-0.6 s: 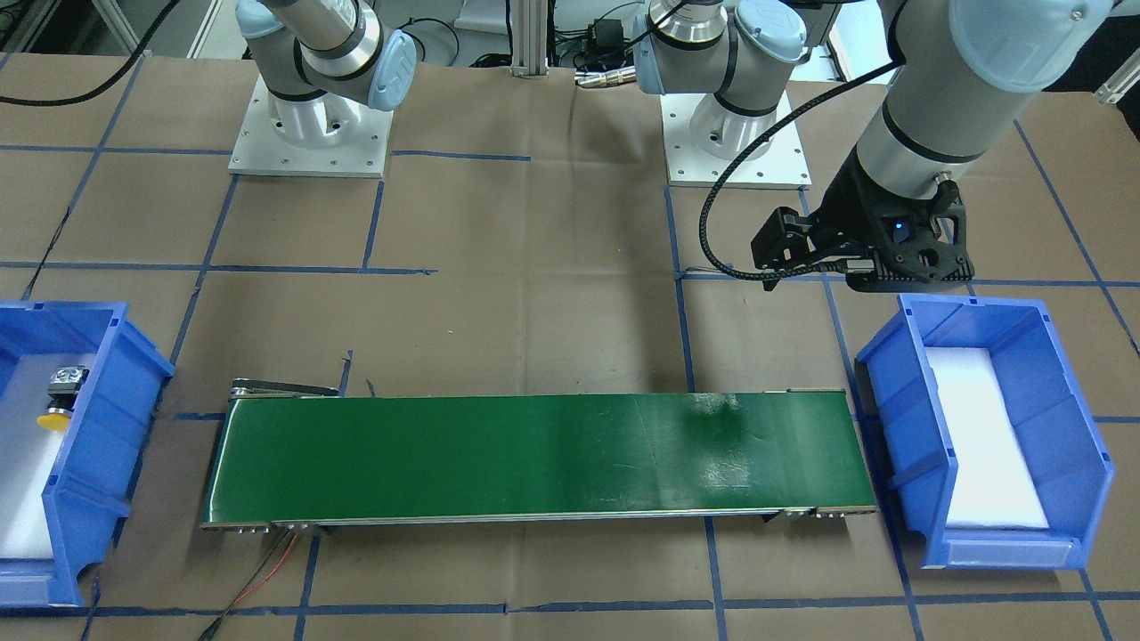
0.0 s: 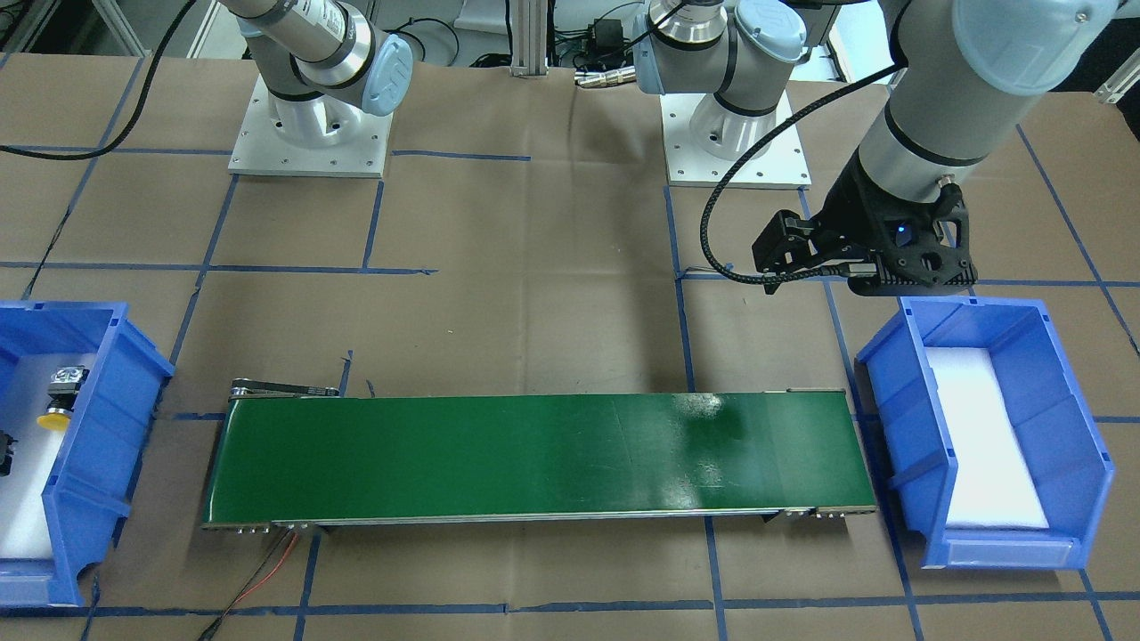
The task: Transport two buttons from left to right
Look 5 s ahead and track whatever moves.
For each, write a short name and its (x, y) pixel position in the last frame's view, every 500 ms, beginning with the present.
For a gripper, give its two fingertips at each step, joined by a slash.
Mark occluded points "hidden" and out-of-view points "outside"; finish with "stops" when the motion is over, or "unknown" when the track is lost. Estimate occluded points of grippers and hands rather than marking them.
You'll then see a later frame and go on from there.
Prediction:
robot's right gripper: outside (33, 473)/outside (44, 477)/outside (42, 476)/outside outside (67, 395)/outside (265, 305)/(172, 296) (358, 230)/(273, 221) (359, 217)/(274, 209) stops

